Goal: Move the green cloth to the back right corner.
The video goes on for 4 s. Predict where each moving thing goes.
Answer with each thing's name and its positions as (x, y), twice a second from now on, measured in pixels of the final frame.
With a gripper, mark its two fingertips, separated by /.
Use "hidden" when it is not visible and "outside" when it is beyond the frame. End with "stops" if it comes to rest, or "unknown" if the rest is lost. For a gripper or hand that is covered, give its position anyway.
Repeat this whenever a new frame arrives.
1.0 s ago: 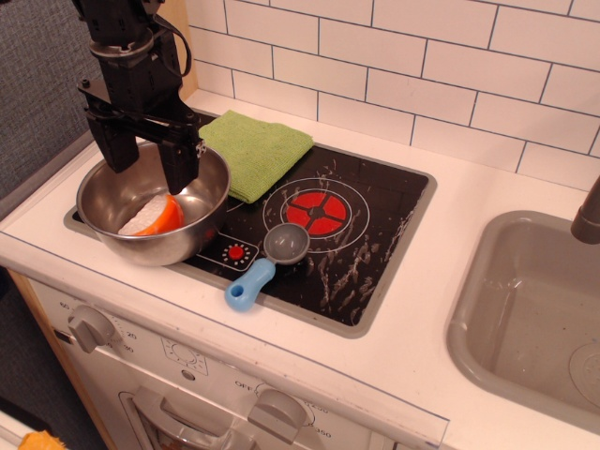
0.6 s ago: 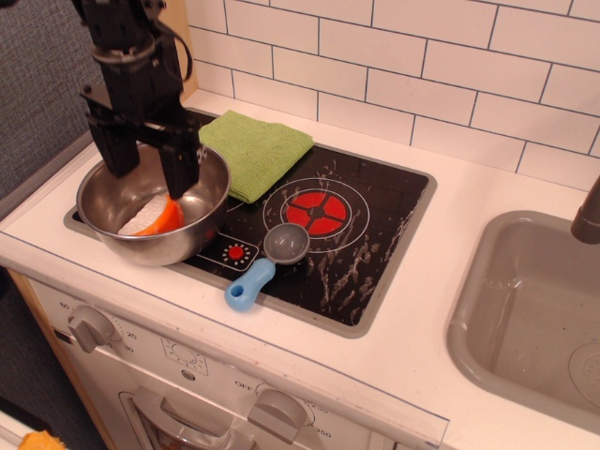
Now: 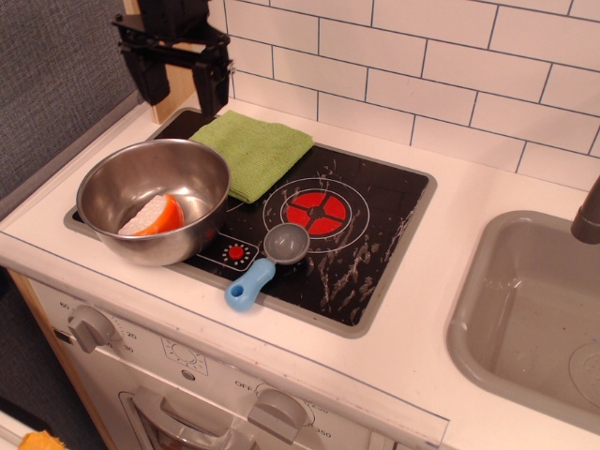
green cloth: (245, 154) (245, 154) (245, 154) (264, 163) (283, 172) (343, 195) (373, 205) stops
black robot gripper: (157, 101)/(210, 115) (185, 119)/(236, 135) (213, 136)/(262, 154) (236, 148)/(284, 168) (260, 160)/(306, 183) (319, 182)/(369, 206) (352, 194)/(407, 216) (347, 187)/(409, 203) (336, 126)/(401, 139)

